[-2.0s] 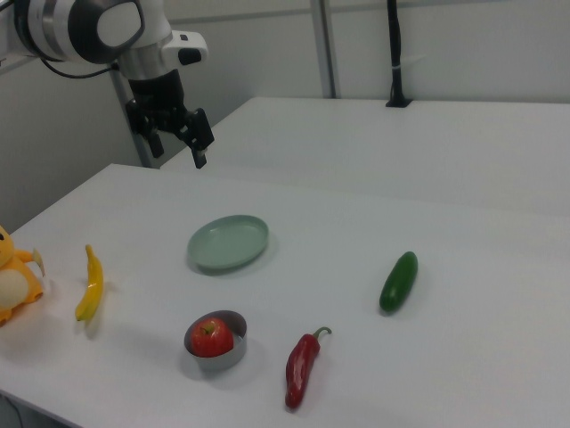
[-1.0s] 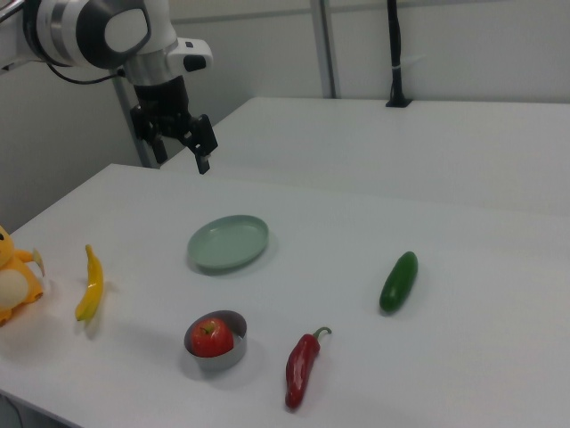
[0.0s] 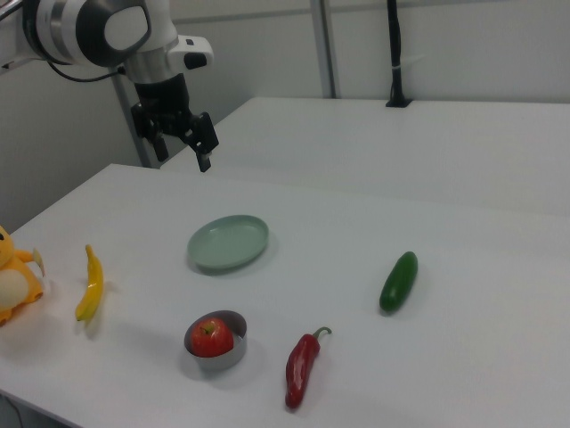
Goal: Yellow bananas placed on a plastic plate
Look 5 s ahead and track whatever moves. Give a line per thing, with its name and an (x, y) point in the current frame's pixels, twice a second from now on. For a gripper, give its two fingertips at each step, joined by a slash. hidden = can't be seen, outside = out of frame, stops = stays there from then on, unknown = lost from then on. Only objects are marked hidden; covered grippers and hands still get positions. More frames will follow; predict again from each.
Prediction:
black robot gripper: (164, 160)/(204, 171) (164, 160)/(205, 171) (164, 160)/(205, 171) (164, 160)/(205, 171) (165, 160)/(205, 171) (165, 160)/(205, 171) (165, 160)/(205, 171) (165, 161)/(205, 171) (165, 163)/(207, 172) (170, 170)/(214, 177) (163, 190)/(210, 192)

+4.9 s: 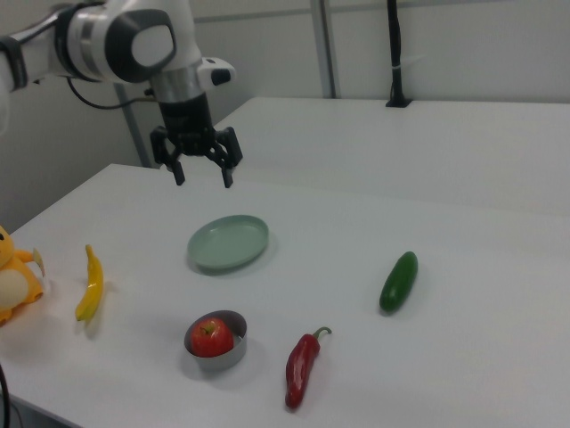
yellow banana: (94, 285) (94, 285) (94, 285) (94, 285) (94, 283) (96, 278) (98, 272) (114, 247) (155, 202) (186, 209) (216, 217)
black robot gripper: (181, 185)/(227, 187) (121, 204)/(170, 203) (68, 226)/(119, 221) (55, 258)/(102, 252) (51, 279)/(93, 274) (66, 279)/(98, 278) (81, 280)/(103, 281) (107, 259)/(121, 263) (150, 212)/(164, 217) (180, 219)/(195, 223) (210, 225)/(225, 229)

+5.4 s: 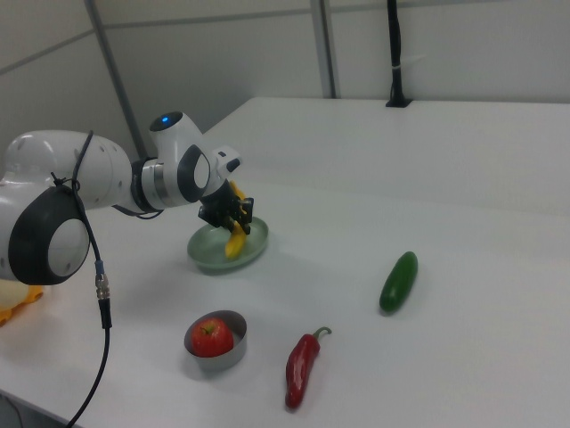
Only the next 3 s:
black robot gripper: (232, 230)/(247, 234) (225, 217)/(247, 218) (219, 205)/(248, 202) (213, 192)/(248, 186) (188, 178)/(225, 178) (163, 164)/(201, 171) (142, 152)/(181, 165)

